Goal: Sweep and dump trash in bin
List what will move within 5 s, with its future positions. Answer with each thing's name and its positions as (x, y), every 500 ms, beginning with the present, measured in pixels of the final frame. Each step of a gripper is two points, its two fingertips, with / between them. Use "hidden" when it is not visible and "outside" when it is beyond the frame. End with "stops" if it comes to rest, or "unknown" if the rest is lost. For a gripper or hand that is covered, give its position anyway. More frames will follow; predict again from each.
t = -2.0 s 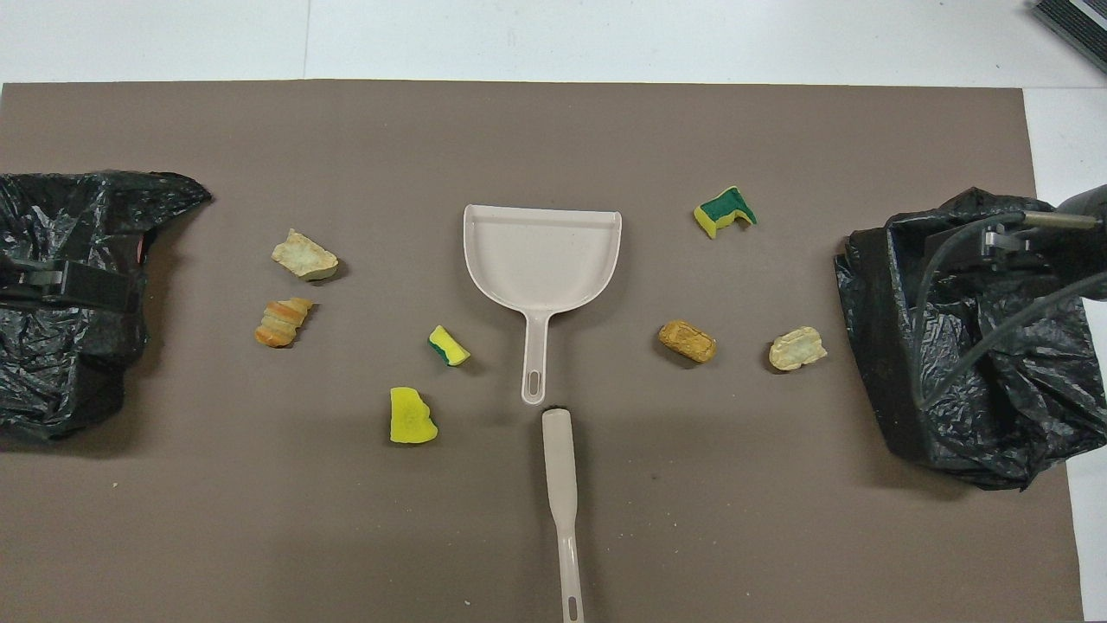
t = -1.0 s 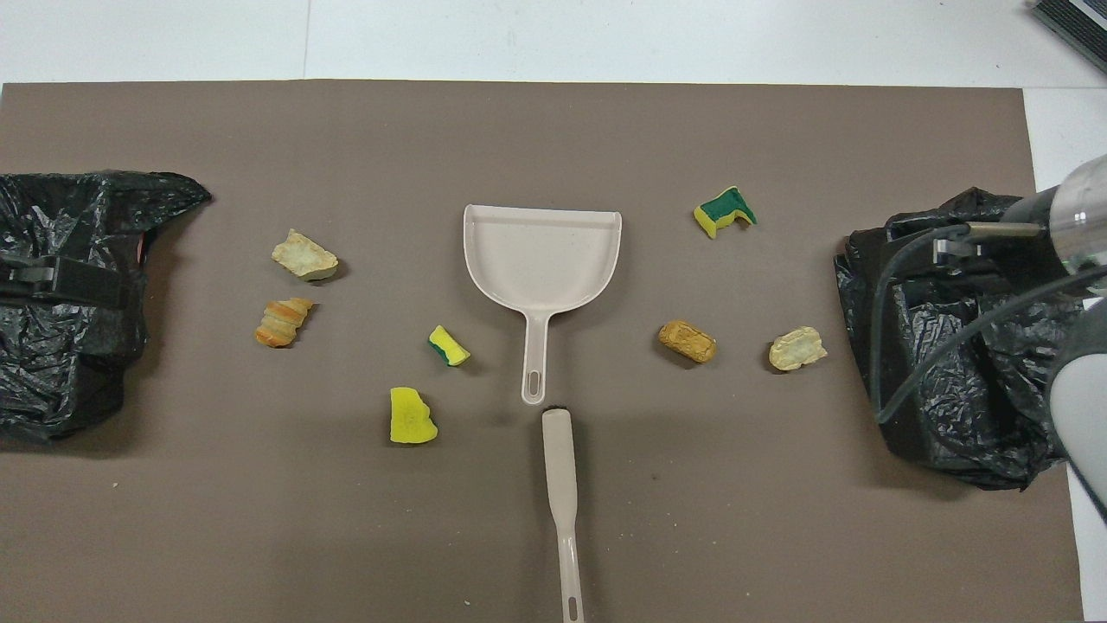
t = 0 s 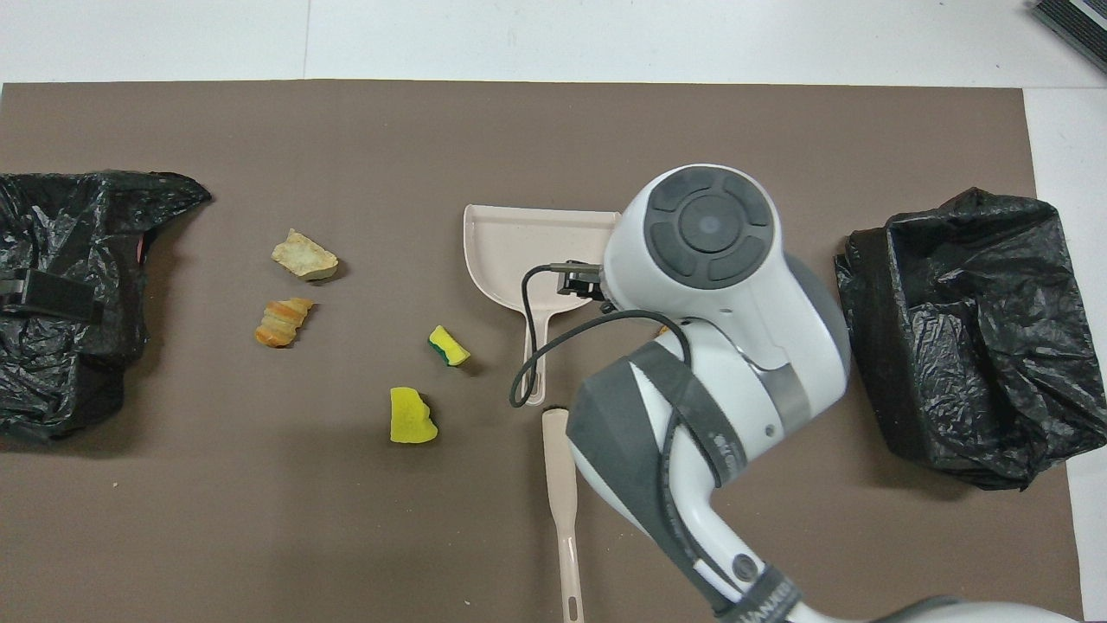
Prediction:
beige dustpan: (541, 273) (541, 273) (541, 273) (541, 273) (540, 275) (555, 238) (578, 237) (583, 270) (572, 286) (563, 293) (557, 294)
robot's left gripper: (88, 312)/outside (89, 312)/outside (89, 312)/outside (89, 312)/outside (108, 319)/(8, 317) (261, 359)/(180, 350) (419, 424)/(345, 417) (574, 510)/(506, 507) (600, 541)/(536, 537) (573, 538)/(555, 537) (510, 509)/(491, 510)
robot's right gripper: (654, 299)/(578, 289) (568, 320)/(505, 313) (572, 345)/(515, 340) (561, 356)/(521, 353) (552, 348)/(531, 350) (631, 298)/(612, 312) (701, 263)/(695, 285) (694, 248)/(696, 269) (666, 255)/(668, 276) (655, 264)/(657, 286) (655, 272)/(656, 293)

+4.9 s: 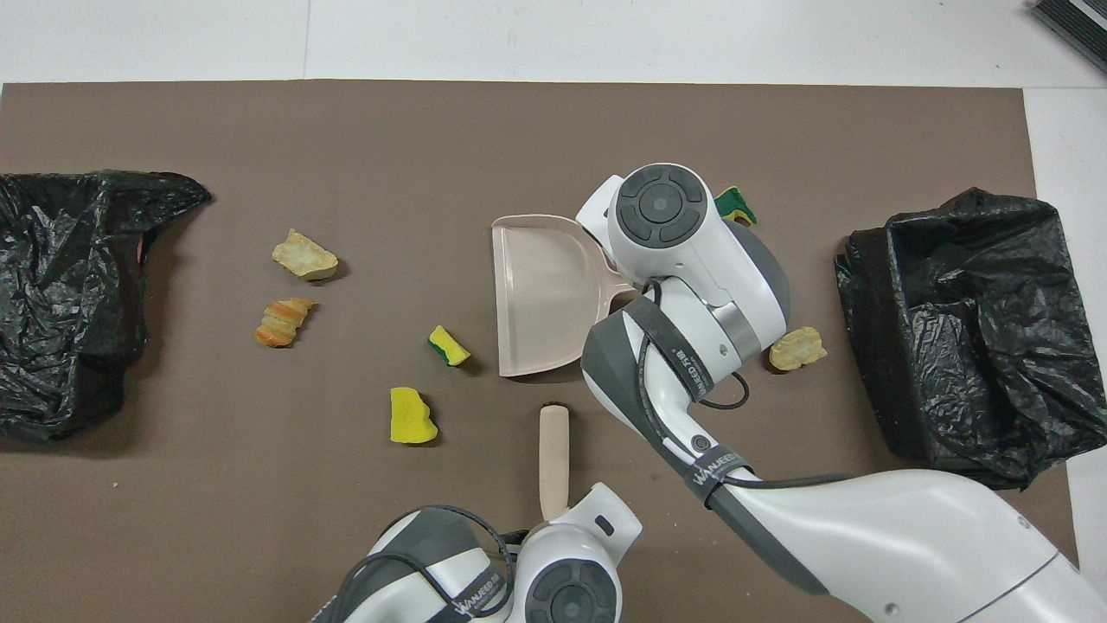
beige dustpan: (557, 294) (559, 296) (559, 296) (559, 299) (559, 299) (559, 299) (559, 299) (559, 299) (562, 304) (564, 313) (564, 322)
beige hand brush: (553, 510) (443, 455) (378, 408) (253, 350) (264, 336) (330, 339) (470, 354) (490, 345) (446, 410) (433, 484) (463, 501)
pale pastry piece: (306, 258) (306, 258) (306, 258) (306, 258) (321, 259) (377, 261) (491, 274) (515, 329) (513, 346) (515, 358) (521, 362)
orange striped croissant: (284, 322) (284, 322) (284, 322) (283, 322) (300, 320) (365, 322) hidden (531, 272) (534, 275) (534, 285) (534, 294)
small yellow sponge scrap: (448, 346) (432, 334) (406, 317) (370, 327) (379, 330) (410, 341) hidden (476, 391) (481, 378) (480, 391) (486, 393)
robot's left gripper: (520, 515)/(502, 516) (417, 445)/(397, 448) (310, 387)/(290, 392) (219, 373)/(198, 376) (280, 353)/(262, 355) (395, 365)/(378, 367) (491, 377)/(473, 379) (520, 358)/(502, 363) (467, 418)/(452, 432) (452, 526)/(439, 542) (496, 502)/(483, 515)

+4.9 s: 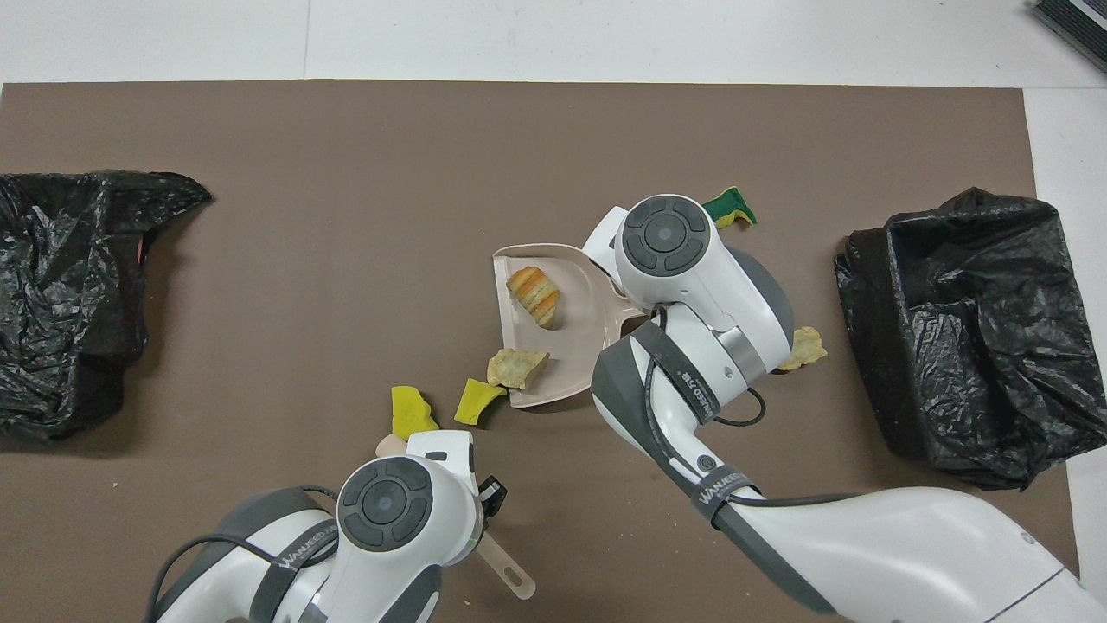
beige dustpan: (564, 322) (564, 322) (565, 320) (575, 308) (612, 280) (695, 254) (866, 254) (998, 303) (1072, 349) (1069, 372) (1070, 356)
beige hand brush: (453, 514) (493, 462) (521, 422) (512, 424) (488, 457) (493, 489) (518, 527) (525, 524) stops
pale pastry piece: (515, 367) (537, 347) (564, 322) (589, 293) (626, 267) (710, 244) (882, 248) (1014, 287) (1070, 328) (1016, 369) (997, 382)
orange striped croissant: (534, 294) (534, 294) (545, 285) (566, 260) (606, 231) (691, 203) (860, 202) (991, 249) (1054, 294) (1014, 326) (986, 334)
small yellow sponge scrap: (479, 401) (507, 367) (537, 336) (561, 313) (594, 291) (679, 267) (852, 275) (992, 324) (1045, 363) (961, 373) (947, 379)
larger yellow sponge scrap: (412, 414) (452, 353) (492, 308) (523, 280) (564, 247) (648, 219) (822, 219) (952, 271) (1027, 334) (1027, 410) (1005, 430)
robot's left gripper: (481, 518)/(467, 532) (533, 450)/(519, 460) (547, 415)/(530, 419) (527, 436)/(508, 437) (491, 474)/(471, 475) (518, 534)/(500, 535) (534, 558)/(515, 559) (532, 499)/(473, 514) (482, 382)/(415, 408) (371, 293)/(299, 312) (232, 290)/(150, 287)
robot's right gripper: (660, 291)/(663, 312) (660, 292)/(663, 312) (662, 290)/(665, 311) (671, 285)/(674, 306) (717, 259)/(716, 282) (874, 238)/(873, 263) (1083, 271)/(1083, 297) outside outside outside outside

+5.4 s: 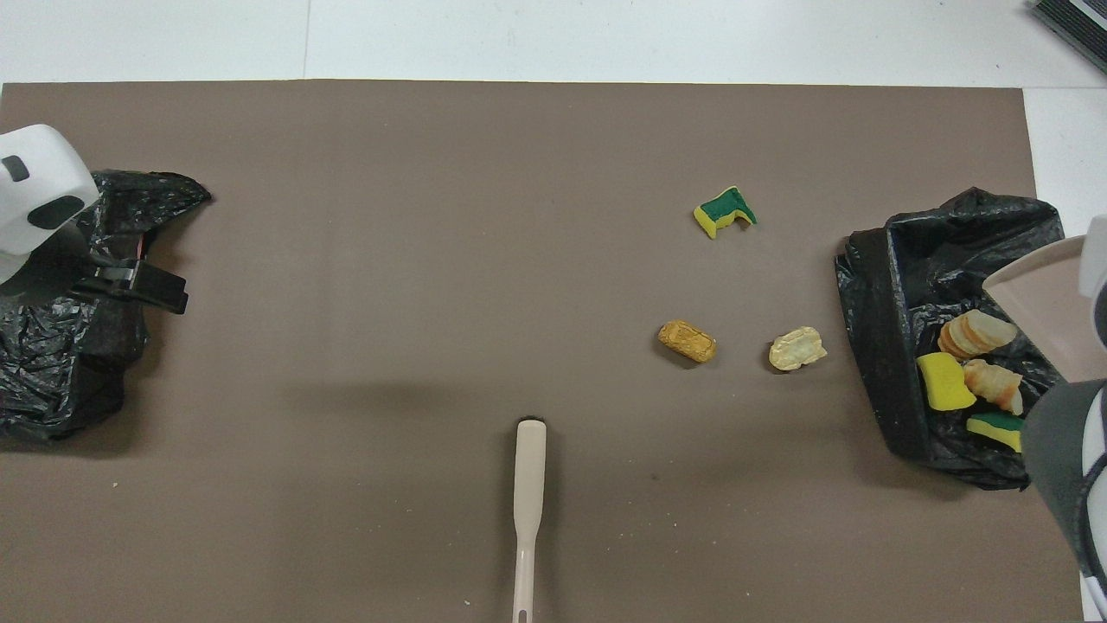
beige dustpan: (1072, 325) (980, 297) (878, 268) (622, 150) (575, 159) (535, 196) (511, 221) stops
robot's left gripper: (169, 302)/(82, 293) (124, 306)/(29, 299) (85, 311)/outside (89, 307)/outside (98, 307)/outside (133, 318)/(38, 308) (175, 302)/(84, 288) (250, 257)/(164, 240) (373, 231)/(300, 219) (482, 250)/(416, 242) (537, 280)/(473, 274)
robot's right gripper: outside outside (904, 228)/(898, 257) (692, 243)/(669, 255) (558, 276)/(537, 276) (517, 296)/(495, 295) (534, 292)/(495, 288) (573, 279)/(505, 270) (605, 393)/(528, 382) (601, 518)/(528, 510) (571, 563)/(509, 558)

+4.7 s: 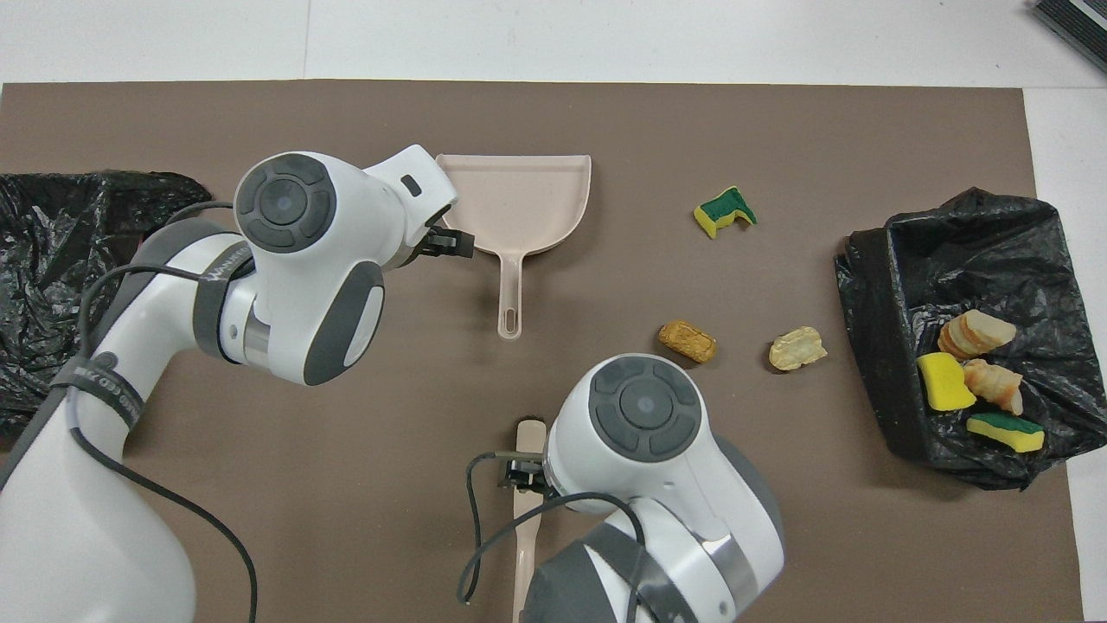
beige dustpan: (512, 223) (512, 223) (512, 223) (507, 224) (477, 212) (442, 233) (467, 286) (493, 324) (519, 342) (532, 349) (536, 349)
beige hand brush: (528, 517) (528, 517) (528, 517) (534, 505) (644, 467) (802, 418) (819, 405) (797, 397) (723, 387) (633, 392) (646, 352)
golden brown nugget: (687, 341) (687, 341) (687, 341) (687, 341) (687, 341) (687, 341) (687, 341) (685, 340) (665, 332) (584, 319) (539, 308)
pale yellow food chunk: (797, 350) (797, 350) (797, 350) (797, 350) (797, 350) (797, 350) (793, 357) (770, 364) (695, 359) (599, 369) (552, 366)
robot's left gripper: (508, 262)/(442, 253) (538, 284)/(474, 278) (531, 290)/(491, 288) (506, 295)/(485, 292) (453, 282)/(432, 275) (364, 300)/(349, 283) (356, 320)/(349, 299) (412, 364)/(408, 342) (442, 382)/(439, 361) stops
robot's right gripper: (591, 529)/(520, 522) (559, 574)/(500, 568) (544, 577)/(511, 574) (536, 546)/(518, 544) (671, 516)/(651, 514) (820, 466)/(799, 463) (848, 443)/(828, 440) (774, 435)/(756, 434) (657, 430)/(639, 430) (601, 433)/(583, 434) (664, 396)/(645, 398)

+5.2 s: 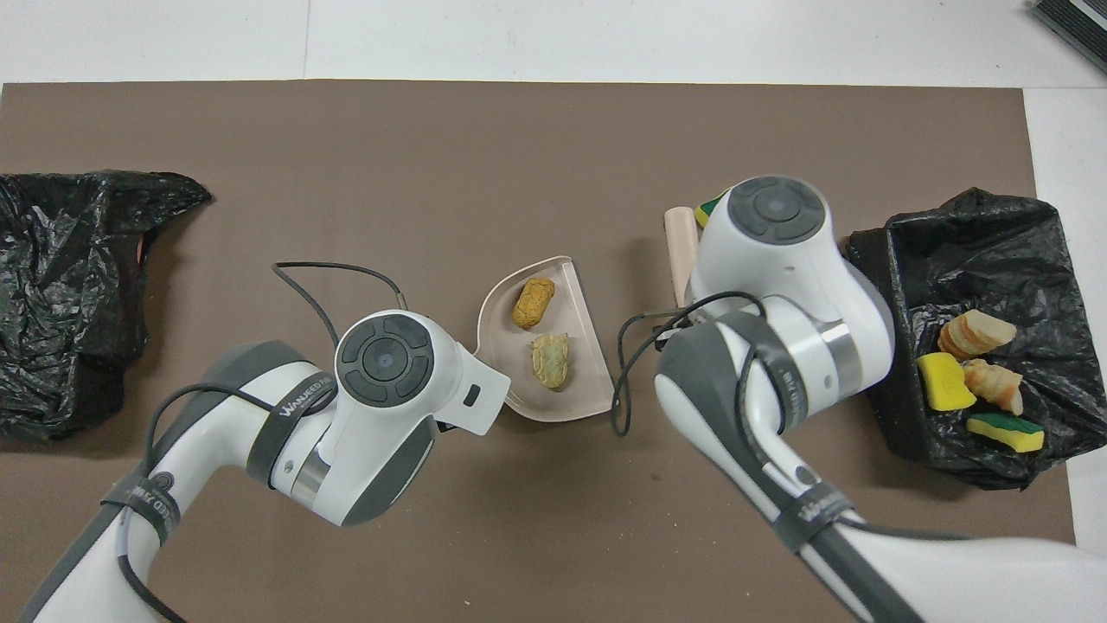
beige dustpan: (534, 346) (534, 341) (534, 337) (533, 339) (529, 346) (529, 347) (505, 329) (411, 297) (209, 302) (122, 314) (19, 332)
beige hand brush: (694, 315) (802, 239) (791, 223) (718, 279) (626, 371) (620, 371) (618, 370) (592, 407) (534, 500) (525, 517) (530, 516)
green-topped sponge scrap: (725, 211) (725, 211) (712, 218) (652, 260) (551, 336) (548, 345) (531, 329) (442, 299) (248, 304) (157, 316) (27, 334)
golden brown nugget: (533, 303) (528, 298) (524, 295) (521, 298) (517, 308) (517, 307) (501, 287) (413, 250) (227, 245) (141, 254) (21, 268)
pale yellow food chunk: (550, 360) (548, 353) (548, 349) (544, 353) (533, 365) (533, 367) (509, 346) (412, 314) (207, 318) (145, 325) hidden
robot's left gripper: (445, 383)/(438, 363) (448, 385)/(439, 364) (449, 385)/(440, 365) (449, 391)/(439, 371) (447, 402)/(437, 382) (441, 391)/(433, 370) (367, 336)/(361, 315) (222, 302)/(219, 278) (51, 312)/(55, 286) outside outside
robot's right gripper: (718, 352)/(699, 353) (830, 276)/(812, 284) (829, 249)/(814, 258) (742, 310)/(727, 318) (646, 412)/(629, 418) (657, 414)/(638, 420) (636, 430)/(616, 433) (557, 536)/(537, 536) (540, 575)/(521, 576) (545, 572)/(526, 574) (567, 537)/(507, 536)

